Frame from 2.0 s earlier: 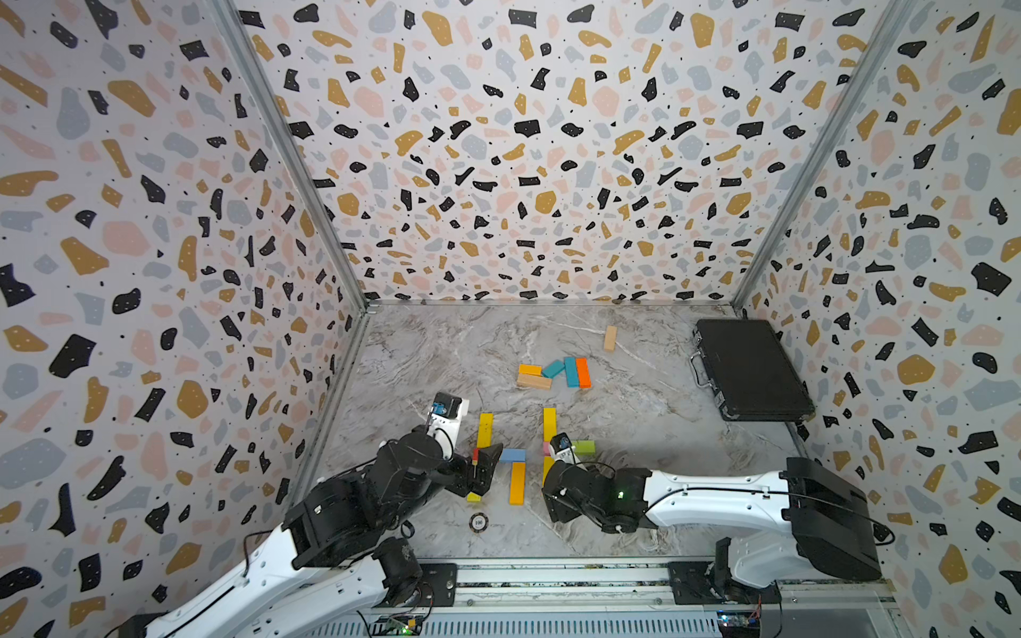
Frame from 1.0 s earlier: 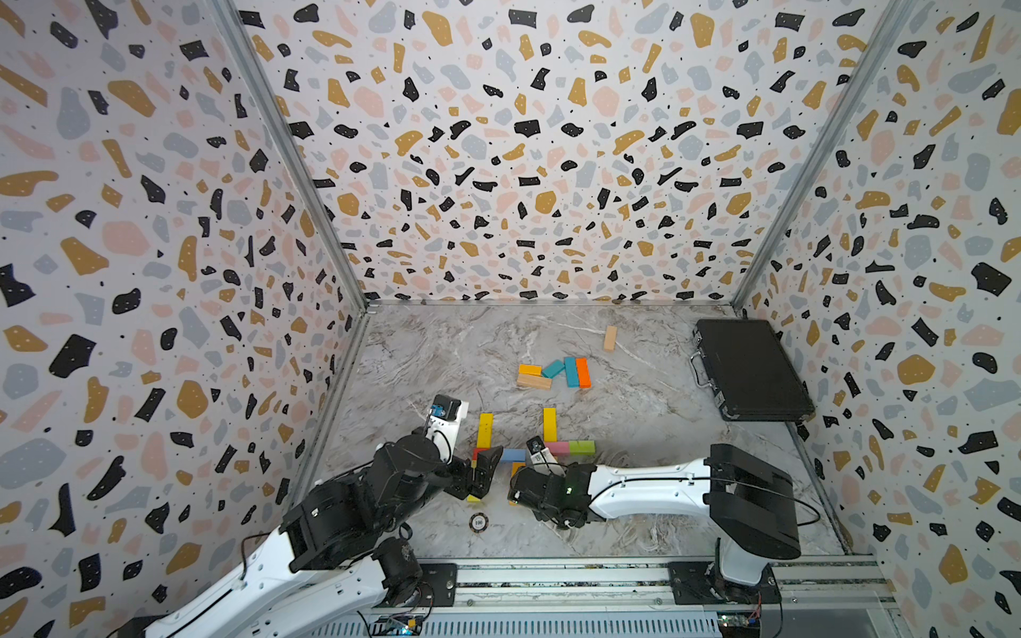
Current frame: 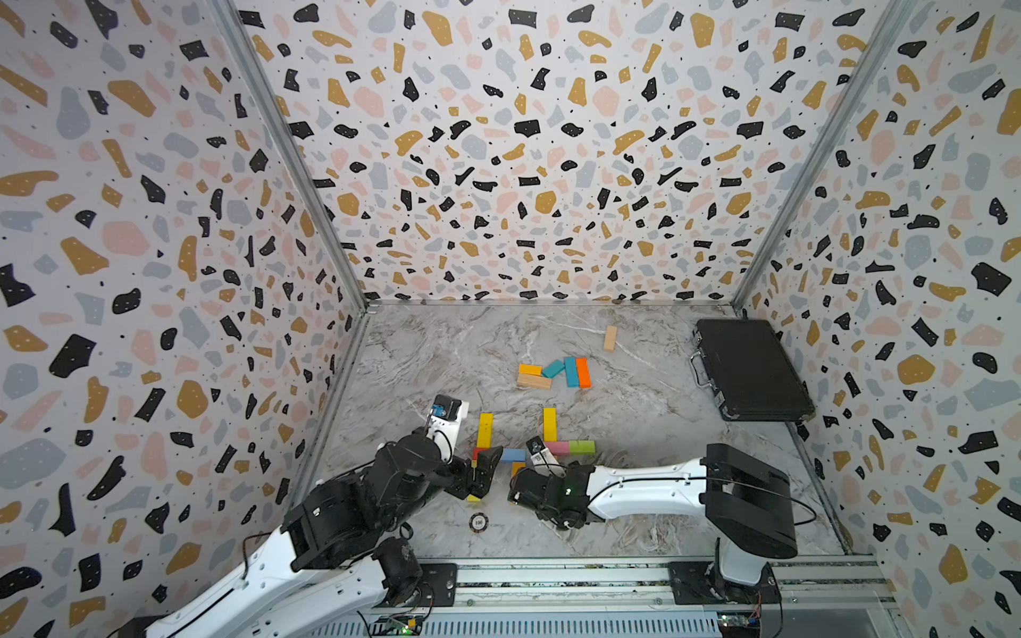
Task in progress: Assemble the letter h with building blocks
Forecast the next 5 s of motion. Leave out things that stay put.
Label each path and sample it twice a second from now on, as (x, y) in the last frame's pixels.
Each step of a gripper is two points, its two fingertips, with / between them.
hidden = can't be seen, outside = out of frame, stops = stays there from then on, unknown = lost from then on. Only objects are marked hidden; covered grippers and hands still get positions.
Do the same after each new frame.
robot's right gripper: (534, 490)/(566, 476) (550, 501)/(579, 488) (553, 511)/(581, 501) (553, 505)/(582, 496) (553, 501)/(581, 493) (552, 499)/(581, 490) (550, 497)/(580, 488) (563, 442)/(594, 437) (585, 386)/(612, 389) (581, 395)/(606, 395) (580, 379)/(597, 379)

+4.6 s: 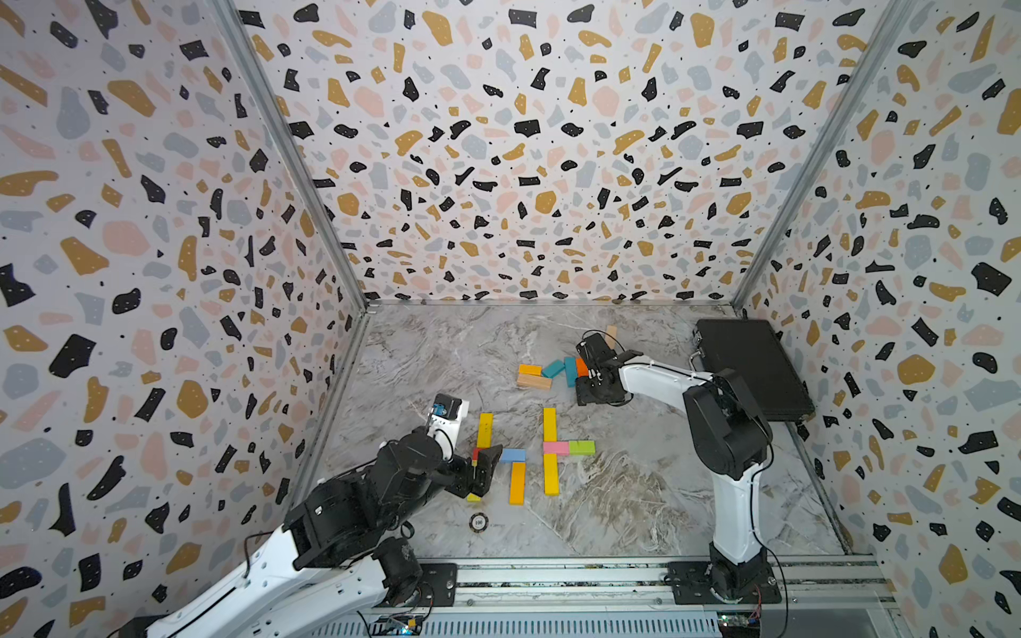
long bright orange block: (584, 372) hidden hidden hidden hidden (592, 480) hidden hidden hidden hidden hidden
robot's right gripper: (580, 394)/(605, 394) (584, 378)/(597, 378) (618, 388)/(630, 389) (612, 478)/(625, 477) (592, 498)/(605, 497) (590, 500)/(603, 499) (583, 494)/(596, 494) (586, 495)/(598, 496) (585, 492)/(598, 493) (584, 490)/(597, 490) (576, 488)/(601, 488)

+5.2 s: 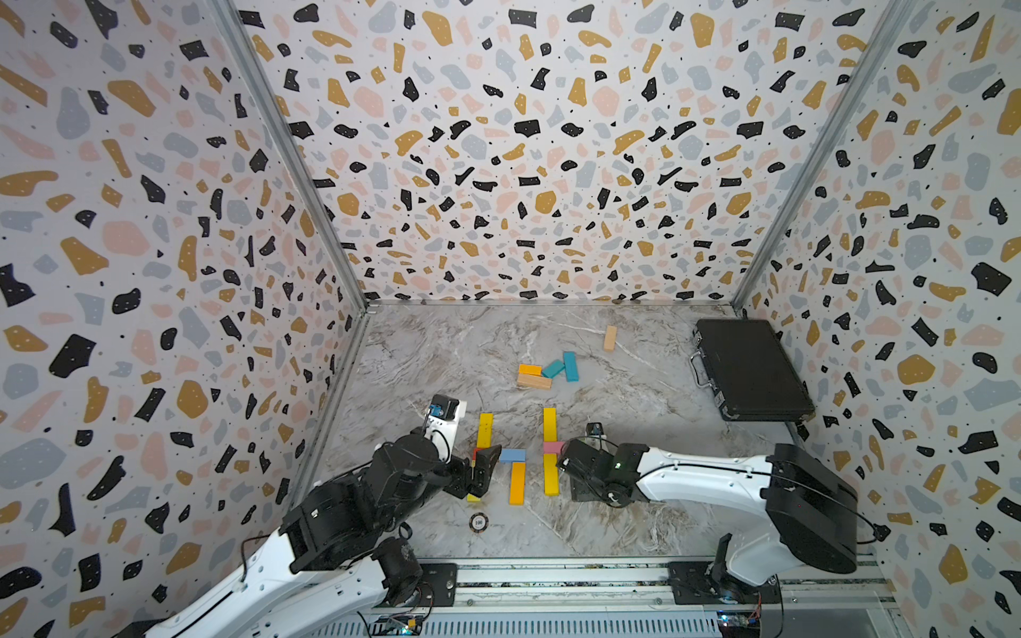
robot's right gripper: (573, 481)/(603, 482) (576, 463)/(612, 461) (576, 466)/(610, 462) (580, 462)/(613, 459) (579, 456)/(611, 453) (591, 508)/(624, 500) (593, 507)/(622, 502) (591, 501)/(621, 497) stops

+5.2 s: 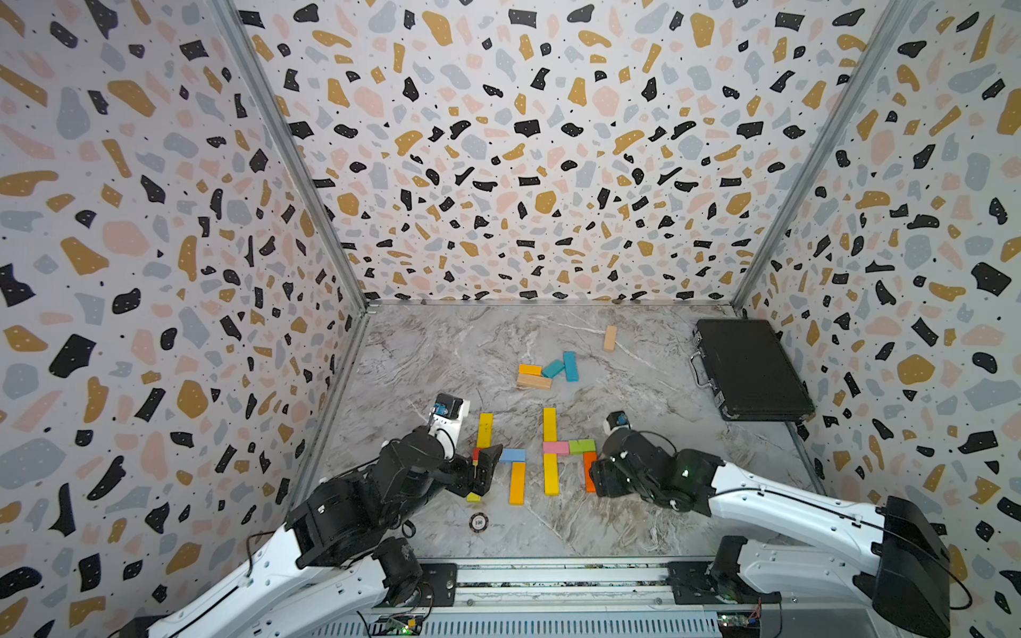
long teal block: (571, 367) (571, 367) (571, 367) hidden (614, 408) hidden hidden hidden (608, 421) stops
robot's left gripper: (458, 430)/(501, 447) (458, 431)/(502, 447) (459, 431)/(502, 447) (460, 431)/(503, 448) (461, 432)/(504, 449) (463, 432)/(505, 449) (463, 432)/(505, 449) (463, 432)/(505, 449) (463, 432)/(505, 448) (485, 419)/(526, 424) (537, 379)/(572, 383)
robot's right gripper: (588, 469)/(618, 465) (569, 386)/(597, 387) (563, 371)/(585, 369) (592, 391)/(603, 391) (611, 418)/(622, 418) (604, 423)/(615, 422) (603, 424)/(614, 424) (599, 423)/(616, 424) (592, 404)/(619, 405) (611, 424)/(638, 422) (613, 435)/(639, 434)

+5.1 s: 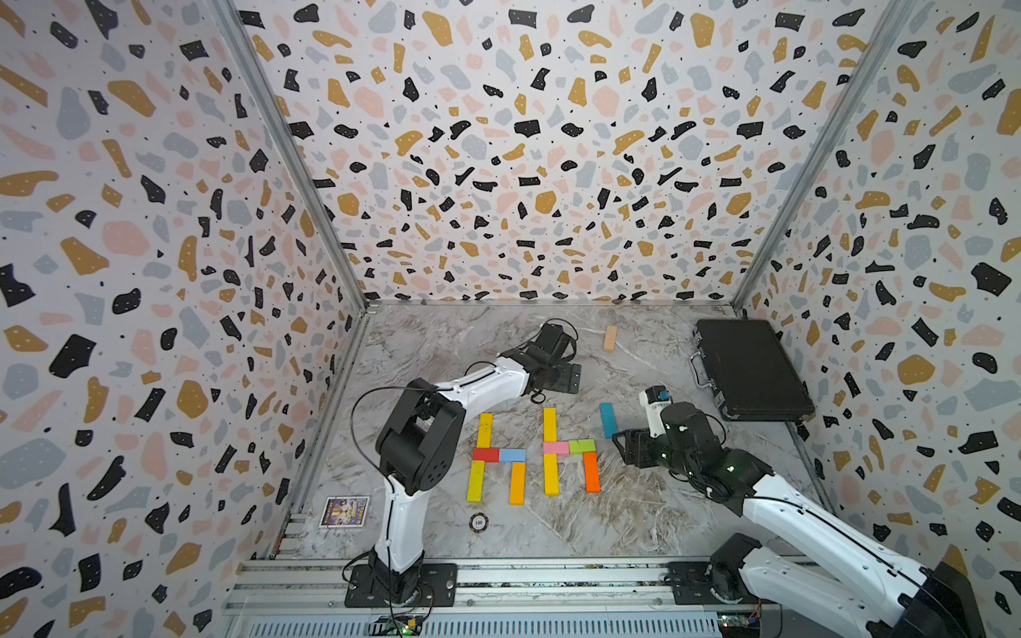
short teal block: hidden hidden hidden hidden (600, 365) hidden hidden hidden hidden (628, 464) (630, 464)
robot's left gripper: (542, 373)/(576, 379) (537, 362)/(567, 374) (548, 363)/(569, 374) (558, 369)/(564, 373) (584, 364)/(591, 370) (608, 424)/(616, 431) (626, 457)/(634, 465) (625, 461)/(634, 471) (623, 422)/(655, 451) (549, 416)/(588, 447) (519, 423)/(559, 453)
robot's right gripper: (613, 434)/(639, 433) (611, 434)/(636, 434) (611, 435)/(636, 434) (619, 435)/(646, 436) (647, 433)/(676, 440) (671, 442)/(701, 452) (682, 449)/(712, 461) (689, 450)/(720, 463) (683, 453)/(714, 464) (626, 477)/(652, 478) (618, 480)/(656, 477)

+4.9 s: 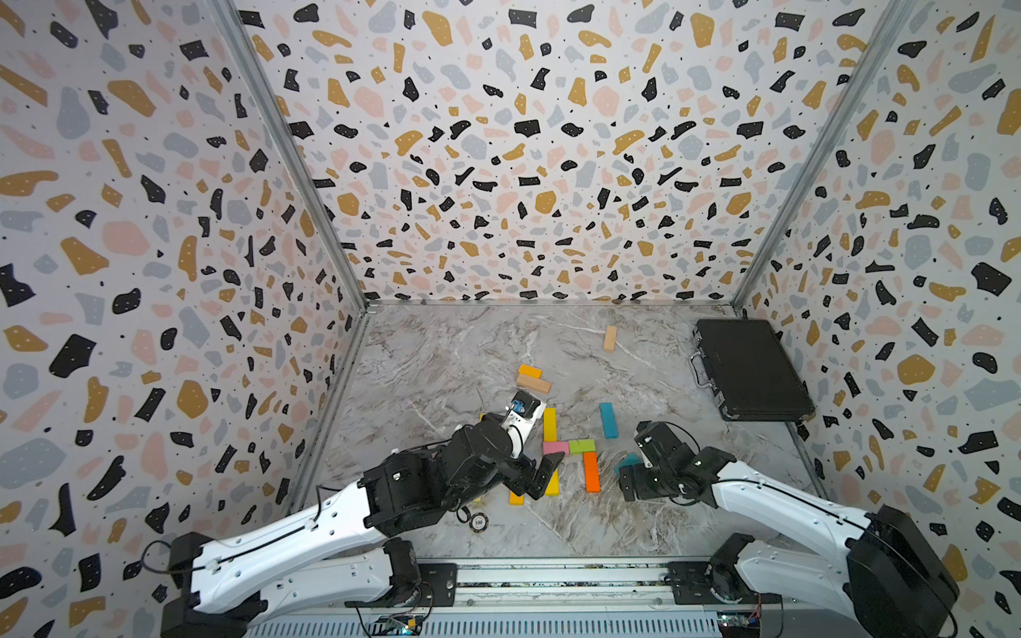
short teal block: (630, 464) hidden hidden hidden hidden hidden hidden hidden (613, 442) stops
robot's left gripper: (521, 423)/(561, 453) (509, 420)/(549, 448) (505, 423)/(545, 451) stops
robot's right gripper: (619, 482)/(657, 480) (616, 474)/(651, 469) (614, 465)/(641, 462) (614, 450)/(641, 451) (608, 444)/(634, 448) (606, 441)/(633, 446) (602, 437)/(632, 444) (603, 426)/(639, 434) (620, 456)/(655, 461) (619, 459)/(653, 464) (615, 451)/(649, 456)

